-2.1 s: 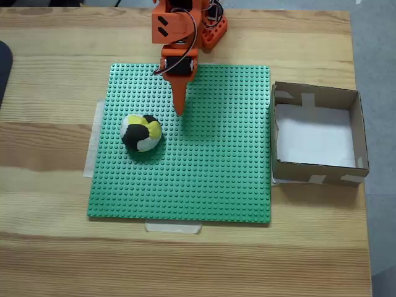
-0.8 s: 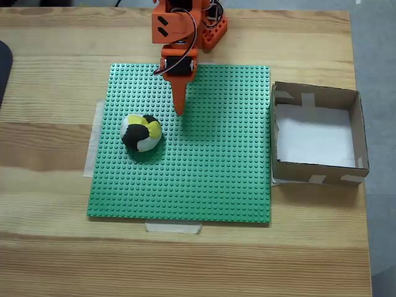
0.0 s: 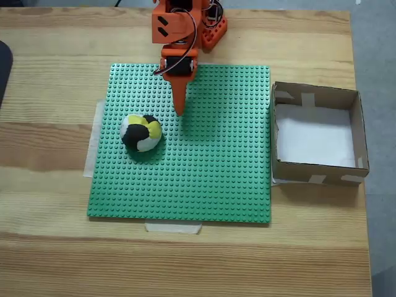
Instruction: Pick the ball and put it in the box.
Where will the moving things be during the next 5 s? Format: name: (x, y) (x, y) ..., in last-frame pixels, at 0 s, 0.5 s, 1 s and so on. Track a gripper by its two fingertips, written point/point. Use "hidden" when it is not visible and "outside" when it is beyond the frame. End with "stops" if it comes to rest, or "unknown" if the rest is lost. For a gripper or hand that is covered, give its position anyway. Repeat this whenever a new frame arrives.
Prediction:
orange robot gripper: (179, 115)/(180, 113) (179, 115)/(180, 113) (179, 115)/(180, 113) (180, 114)/(180, 113) (178, 111)/(179, 109) (162, 107)/(163, 105) (144, 103)/(146, 102) (136, 105)/(140, 98) (132, 119)/(140, 101) (130, 133)/(140, 107) (128, 144)/(140, 112)

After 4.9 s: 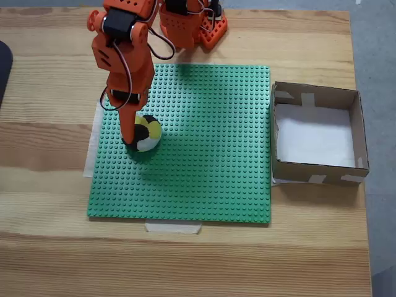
orange robot gripper: (128, 144)/(140, 111) (129, 146)/(140, 114) (129, 148)/(141, 117) (130, 150)/(142, 120) (131, 148)/(142, 121) (132, 146)/(142, 122) (134, 143)/(142, 123) (135, 137)/(142, 123) (136, 134)/(142, 123) stops

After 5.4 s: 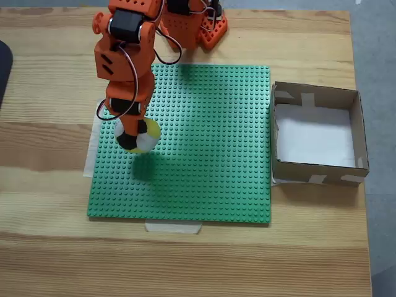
black, white and yellow ball: (137, 134) (144, 136) (178, 137) (249, 126) (299, 103) (326, 91) (325, 99) (325, 108) (327, 113) (326, 113) (320, 131)
orange robot gripper: (132, 136)/(137, 125) (140, 138)/(145, 126) (176, 139)/(178, 127) (249, 128)/(244, 117) (301, 104)/(291, 96) (328, 92)/(317, 86) (327, 100)/(317, 93) (328, 109)/(318, 101) (329, 114)/(319, 105) (328, 114)/(318, 105) (339, 119)/(322, 105)

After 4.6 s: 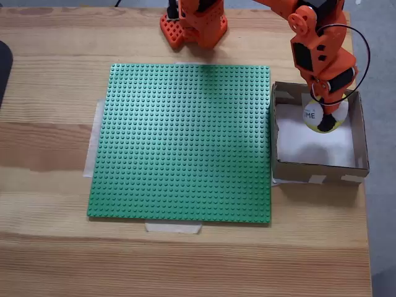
black, white and yellow ball: (325, 113) (318, 135) stops
orange robot gripper: (328, 114)/(318, 105) (342, 121)/(324, 105) (329, 107)/(316, 98) (282, 98)/(280, 96) (223, 98)/(223, 96) (189, 100)/(190, 98) (184, 104)/(184, 103) (178, 109)/(179, 107) (176, 112)/(176, 110) (177, 114)/(178, 112) (178, 116)/(179, 114)

